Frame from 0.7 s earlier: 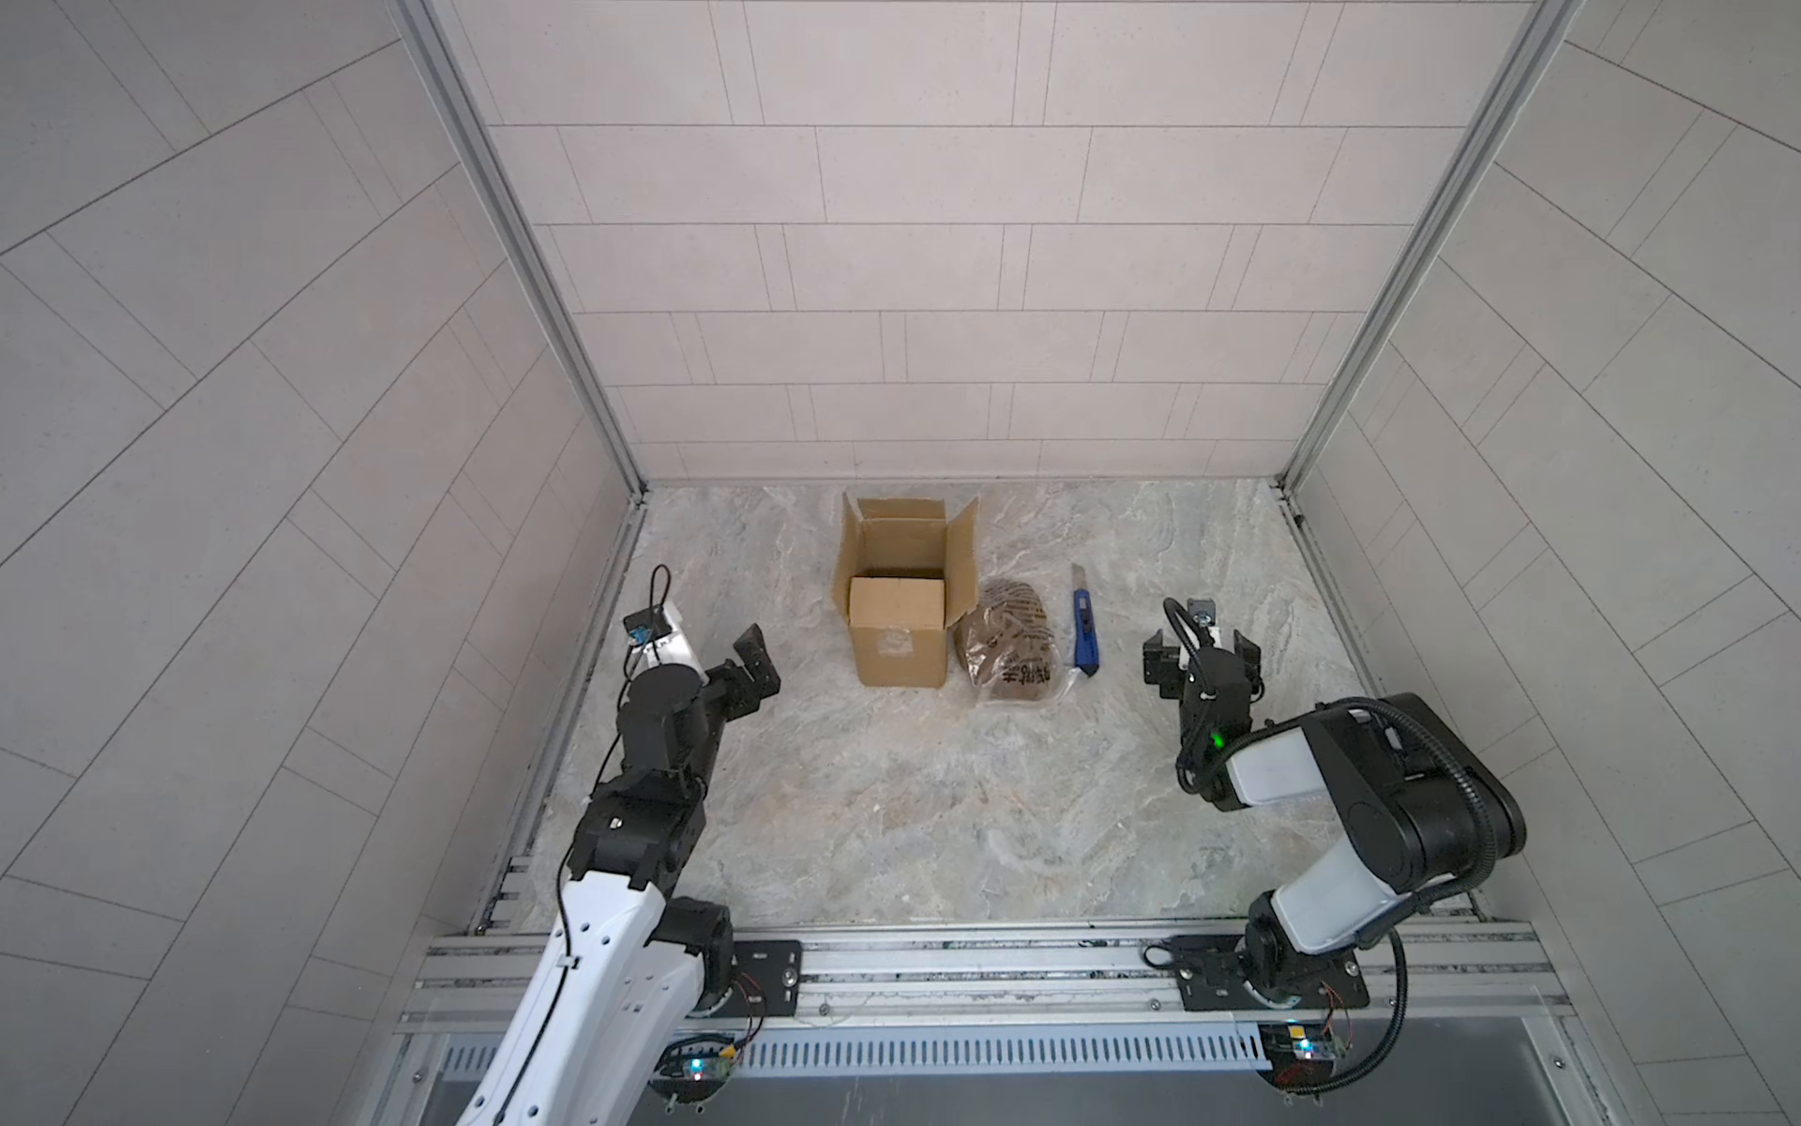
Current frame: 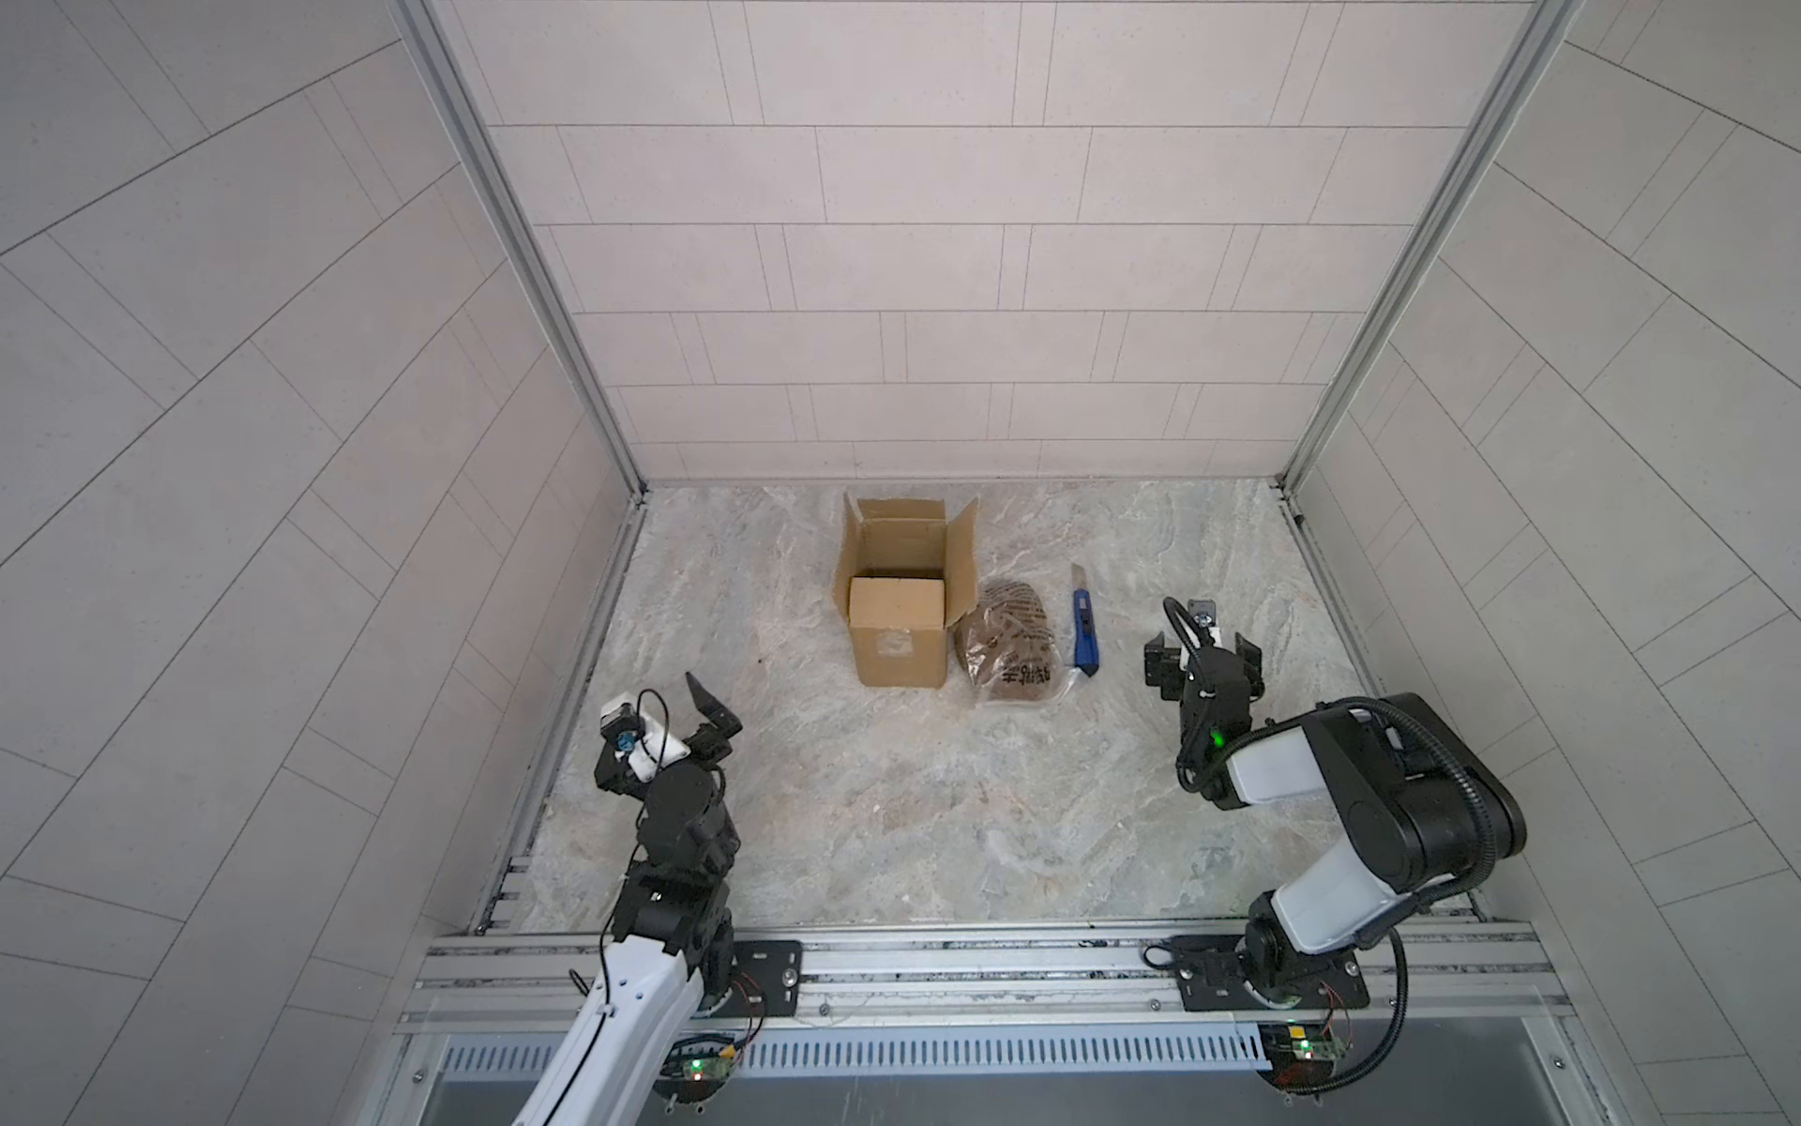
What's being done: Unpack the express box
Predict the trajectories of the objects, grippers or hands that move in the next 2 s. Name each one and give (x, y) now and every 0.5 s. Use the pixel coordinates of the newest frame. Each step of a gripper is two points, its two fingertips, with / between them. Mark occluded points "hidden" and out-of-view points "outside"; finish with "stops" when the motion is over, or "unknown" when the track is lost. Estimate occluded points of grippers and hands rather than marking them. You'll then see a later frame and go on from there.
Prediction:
left gripper: (616, 712)/(687, 670) (661, 673)/(737, 647) (689, 639)/(768, 628) (689, 624)/(766, 610) (692, 624)/(765, 610)

